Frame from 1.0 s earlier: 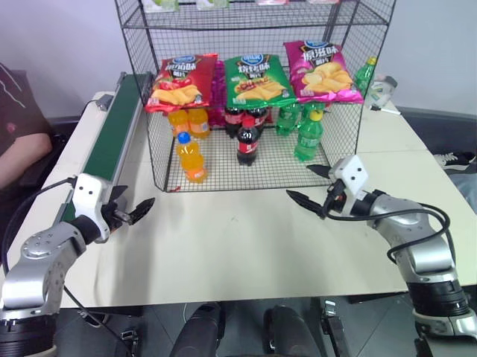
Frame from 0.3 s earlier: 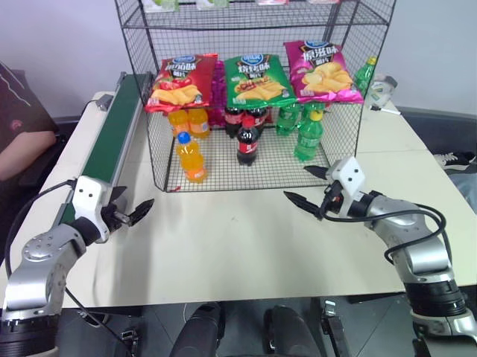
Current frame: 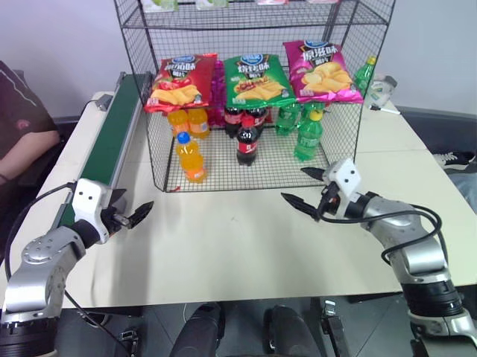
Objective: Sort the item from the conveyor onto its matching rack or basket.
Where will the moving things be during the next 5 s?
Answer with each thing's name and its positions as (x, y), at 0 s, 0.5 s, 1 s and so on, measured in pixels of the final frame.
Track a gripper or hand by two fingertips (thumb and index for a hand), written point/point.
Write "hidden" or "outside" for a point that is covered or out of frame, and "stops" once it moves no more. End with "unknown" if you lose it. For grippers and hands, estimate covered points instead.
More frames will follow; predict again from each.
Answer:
orange soda bottle with blue cap: (192, 158) (192, 158) (189, 157) (83, 96) (113, 73) (112, 84) (107, 96) (100, 110) (91, 128) (82, 144) (71, 166)
left gripper: (126, 189)/(154, 201) (126, 189)/(154, 201) (124, 188)/(153, 199) (117, 186)/(146, 195) (87, 178)/(121, 179) (77, 177)/(113, 177) (64, 181)/(103, 180) (47, 181)/(88, 179) (50, 174)/(91, 173) (52, 171)/(92, 169) (46, 167)/(87, 164)
right gripper: (280, 193)/(300, 169) (278, 192)/(298, 168) (276, 191)/(297, 168) (273, 187)/(295, 164) (268, 181)/(291, 159) (265, 176)/(288, 154) (264, 172)/(289, 151) (260, 176)/(284, 155) stops
human hand: outside (104, 138)/(129, 122) (179, 139)/(186, 131) (60, 61)/(76, 59) (86, 58)/(100, 49) (51, 68)/(69, 51) outside outside outside outside outside

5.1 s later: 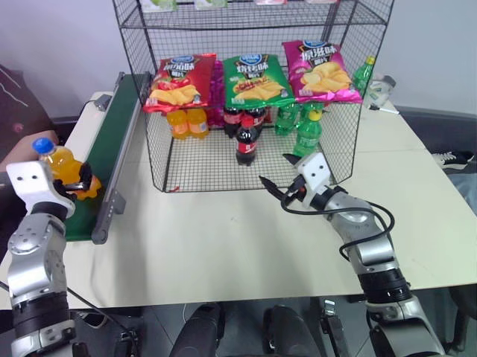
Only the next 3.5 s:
orange soda bottle with blue cap: (69, 170) (79, 172) (133, 146) (168, 157) (181, 156) (194, 155) stops
left gripper: (45, 166)/(86, 163) (62, 160)/(92, 157) (118, 133)/(151, 135) (155, 144)/(184, 145) (169, 144)/(195, 144) (183, 144)/(206, 143) (166, 148)/(195, 152) (151, 153)/(178, 163)
right gripper: (259, 176)/(282, 154) (259, 175)/(282, 153) (262, 173)/(286, 150) (266, 172)/(290, 149) (265, 177)/(288, 154) (264, 181)/(286, 158) (266, 183)/(288, 160) (269, 185)/(291, 161)

